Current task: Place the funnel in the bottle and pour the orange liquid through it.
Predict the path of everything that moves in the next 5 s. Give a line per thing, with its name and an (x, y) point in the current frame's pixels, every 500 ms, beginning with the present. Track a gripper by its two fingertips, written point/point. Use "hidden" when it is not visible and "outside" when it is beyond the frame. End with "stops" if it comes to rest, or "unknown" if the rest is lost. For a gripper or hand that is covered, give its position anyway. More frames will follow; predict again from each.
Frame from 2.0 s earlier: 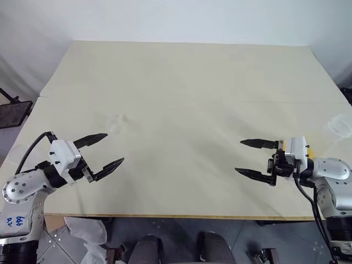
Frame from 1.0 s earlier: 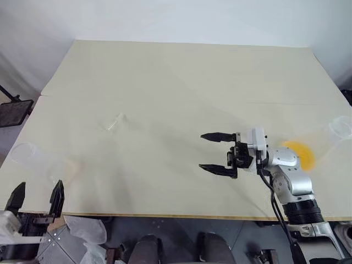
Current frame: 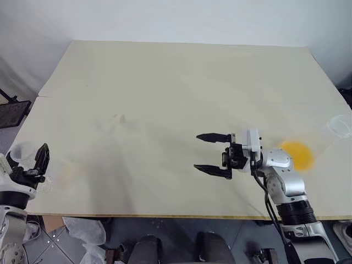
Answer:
small translucent conical flask: (48, 164) (103, 150) (157, 136) (201, 125) stops
clear plastic funnel: (117, 124) (117, 124) (117, 124) (117, 124) (117, 124) (117, 124) (117, 124) (117, 124) (117, 123) (127, 108) (164, 98)
left gripper: (12, 151)/(46, 143) (84, 134)/(109, 136) (156, 117)/(171, 128) (213, 105)/(222, 128) (155, 119)/(171, 136) (97, 133)/(120, 145) (67, 147)/(93, 153) (112, 123)/(133, 130) (115, 119)/(123, 120) (125, 108)/(128, 109) (160, 99)/(161, 102)
right gripper: (193, 165)/(196, 137) (211, 166)/(220, 140) (228, 167)/(244, 143) (239, 167)/(261, 146) (224, 163)/(240, 139) (208, 159)/(220, 133) (199, 157)/(207, 130) (199, 160)/(206, 134) (199, 162)/(207, 135) (213, 153)/(225, 128) (227, 151)/(245, 131)

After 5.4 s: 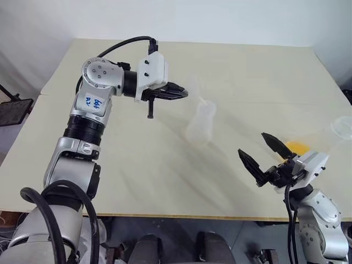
clear plastic funnel: (194, 90) (203, 101) (204, 102) (208, 102) (206, 102) stops
large clear conical flask: (314, 144) (314, 144) (314, 144) (314, 144) (313, 143) (313, 140) (313, 139) (313, 137) (311, 137) stops
left gripper: (187, 92)/(188, 95) (196, 99)/(194, 110) (202, 87)/(199, 115) (168, 105)/(173, 129) (162, 111)/(169, 134) (166, 113)/(172, 137) stops
right gripper: (238, 149)/(262, 133) (237, 149)/(261, 133) (236, 149)/(259, 132) (308, 146)/(333, 141) (328, 146)/(351, 144) (323, 134)/(351, 133) (313, 122)/(348, 120) (314, 117)/(348, 115) (309, 115)/(342, 114) (308, 114)/(340, 113) (309, 110)/(338, 110)

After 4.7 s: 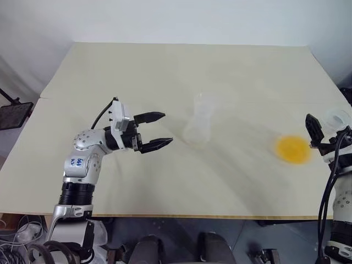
large clear conical flask: (310, 137) (307, 134) (282, 116) (254, 99) (253, 86) (250, 74) (248, 68) (248, 65) (250, 59) (250, 57) (250, 54)
left gripper: (166, 115)/(173, 139) (166, 114)/(173, 139) (163, 114)/(173, 138) (161, 114)/(172, 136) (160, 114)/(173, 136) (163, 115)/(175, 137) (165, 115)/(177, 137) (165, 114)/(178, 136) (166, 114)/(179, 136) stops
right gripper: (308, 113)/(339, 113) (309, 108)/(337, 108) (275, 99)/(297, 91) (236, 92)/(252, 74) (221, 95)/(229, 69) (219, 91)/(221, 66) (217, 91)/(214, 68) (216, 91)/(212, 68) (218, 88)/(213, 66) (218, 86)/(212, 64) (217, 84)/(211, 62)

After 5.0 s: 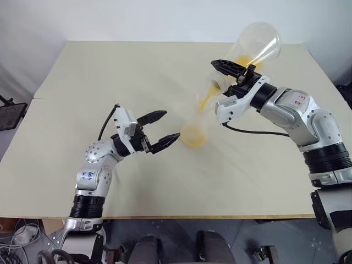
large clear conical flask: (250, 54) (249, 53) (245, 54) (247, 52) (246, 51) (246, 48) (248, 46) (254, 60) (264, 88) (254, 121) (251, 124)
left gripper: (167, 112)/(180, 133) (168, 108)/(182, 131) (169, 108)/(182, 131) (169, 108)/(182, 131) (169, 107)/(183, 130) (172, 108)/(185, 131) (173, 106)/(186, 130) (172, 107)/(186, 131) (172, 109)/(184, 132) (171, 110)/(183, 134) (165, 111)/(177, 134)
right gripper: (217, 84)/(211, 62) (217, 84)/(210, 62) (214, 86)/(206, 65) (216, 85)/(208, 65) (215, 85)/(207, 66) (214, 83)/(205, 64) (215, 81)/(208, 60) (223, 74)/(230, 48) (245, 73)/(265, 57) (248, 97)/(266, 89) (248, 93)/(268, 81)

